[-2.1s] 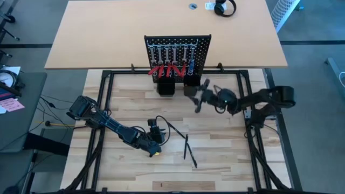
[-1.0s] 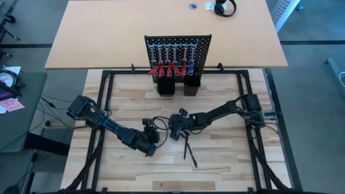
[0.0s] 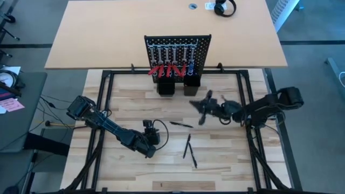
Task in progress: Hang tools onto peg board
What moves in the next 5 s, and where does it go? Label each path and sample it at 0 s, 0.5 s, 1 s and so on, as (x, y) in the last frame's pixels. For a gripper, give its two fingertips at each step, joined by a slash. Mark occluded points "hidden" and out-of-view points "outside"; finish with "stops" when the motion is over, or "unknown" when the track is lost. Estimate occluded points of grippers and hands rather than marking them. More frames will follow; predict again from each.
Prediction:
right gripper: (189, 102)/(190, 101) (177, 120)/(178, 116) (174, 121)/(174, 117) (177, 111)/(177, 109) (181, 121)/(181, 117) (172, 128)/(172, 124) (174, 128)/(174, 124) (176, 128)/(177, 123) (178, 128)/(179, 123) (177, 126)/(177, 123) (175, 124)/(175, 122)

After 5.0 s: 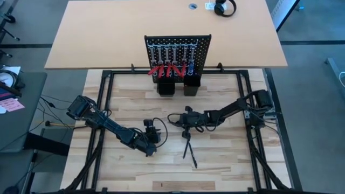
black pen: (181, 125) (179, 126) (178, 128) (177, 129) (178, 127) (184, 120) (187, 126) (188, 130) (188, 130) (188, 130) (181, 128)
left gripper: (161, 129)/(161, 134) (161, 130)/(161, 134) (162, 130)/(162, 135) (162, 131)/(162, 135) (163, 131)/(163, 135) (164, 131)/(164, 136) (174, 130)/(174, 135) (186, 126)/(186, 134) (190, 126)/(189, 134) (188, 128)/(187, 132) (187, 128)/(187, 130)
right gripper: (175, 124)/(175, 122) (174, 126)/(174, 124) (174, 128)/(174, 126) (173, 129)/(173, 128) (173, 127)/(173, 126) (180, 119)/(180, 117) (182, 126)/(181, 124) (181, 130)/(181, 128) (182, 131)/(181, 129) (182, 131)/(182, 128) (181, 135)/(180, 127)

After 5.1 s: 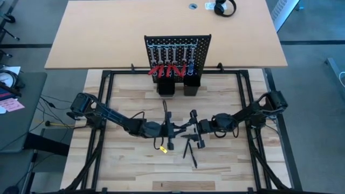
black pen: (180, 128) (171, 128) (185, 115) (198, 103) (206, 84) (209, 84) (213, 97) (213, 97) (213, 99) (212, 106) (207, 106)
left gripper: (187, 128)/(187, 130) (181, 126)/(181, 128) (176, 129)/(176, 133) (172, 132)/(172, 137) (170, 135)/(171, 141) stops
right gripper: (181, 136)/(180, 127) (183, 130)/(183, 121) (189, 116)/(189, 109) (195, 101)/(196, 97) (200, 80)/(202, 77) (199, 77)/(204, 73) (201, 88)/(207, 82) (209, 97)/(214, 94) (211, 99)/(214, 98) (208, 102)/(210, 101) (199, 101)/(200, 100)

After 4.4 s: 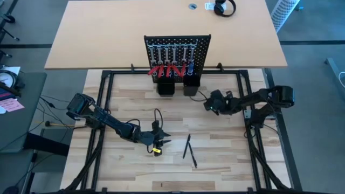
black pen: (213, 106) (208, 106) (202, 108) (196, 117) (190, 119) (188, 120) (179, 118) (175, 118) (174, 119) (175, 119) (184, 112)
left gripper: (171, 135)/(171, 141) (171, 135)/(172, 141) (176, 133)/(176, 138) (190, 120)/(190, 127) (191, 118)/(193, 126) (190, 120)/(191, 123) (186, 118)/(187, 120) (185, 117)/(185, 119) (184, 117)/(184, 120) (184, 117)/(184, 121) (176, 112)/(176, 117)
right gripper: (210, 102)/(212, 101) (201, 101)/(202, 100) (192, 103)/(193, 102) (187, 114)/(188, 112) (183, 117)/(184, 115) (182, 120)/(183, 117) (182, 123)/(184, 117) (181, 125)/(183, 116) (180, 124)/(181, 114) (180, 122)/(180, 116) (183, 112)/(184, 110)

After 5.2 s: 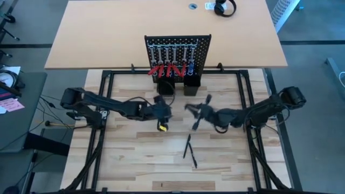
black pen: (189, 108) (193, 93) (197, 78) hidden hidden hidden hidden hidden hidden hidden hidden
black pen: (187, 147) (187, 147) (187, 147) (187, 147) (187, 147) (187, 144) (187, 140) (187, 136) (186, 134) (184, 132) (182, 132)
left gripper: (171, 108)/(172, 115) (168, 106)/(169, 113) (164, 103)/(166, 111) (163, 107)/(165, 114) (174, 126)/(176, 133) (182, 136)/(184, 143) (182, 136)/(184, 142) (182, 135)/(185, 140) (183, 134)/(187, 139) (182, 131)/(186, 136) (178, 130)/(179, 132)
right gripper: (185, 107)/(187, 105) (191, 90)/(193, 88) (197, 74)/(199, 71) (195, 97)/(199, 90) (197, 129)/(200, 121) (200, 140)/(202, 132) (200, 139)/(203, 131) (200, 137)/(204, 129) (200, 136)/(204, 128) (200, 136)/(204, 128) (197, 138)/(200, 130)

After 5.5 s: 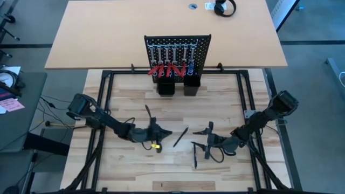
black pen: (181, 137) (180, 137) (179, 136) (177, 134) (174, 137) (175, 141) (182, 125) (192, 98) (197, 80) (195, 77) hidden
left gripper: (172, 132)/(172, 133) (176, 132)/(176, 134) (179, 132)/(180, 134) (180, 131)/(180, 133) (179, 135)/(179, 137) (180, 140)/(180, 142) (177, 140)/(178, 143) (173, 138)/(173, 143) (170, 137)/(171, 144) stops
right gripper: (191, 142)/(192, 133) (192, 143)/(194, 134) (194, 144)/(195, 135) (194, 145)/(195, 136) (187, 145)/(187, 136) (182, 144)/(181, 138) (185, 127)/(185, 123) (192, 98)/(193, 95) (196, 80)/(198, 76) (195, 94)/(198, 87) (195, 120)/(196, 109)

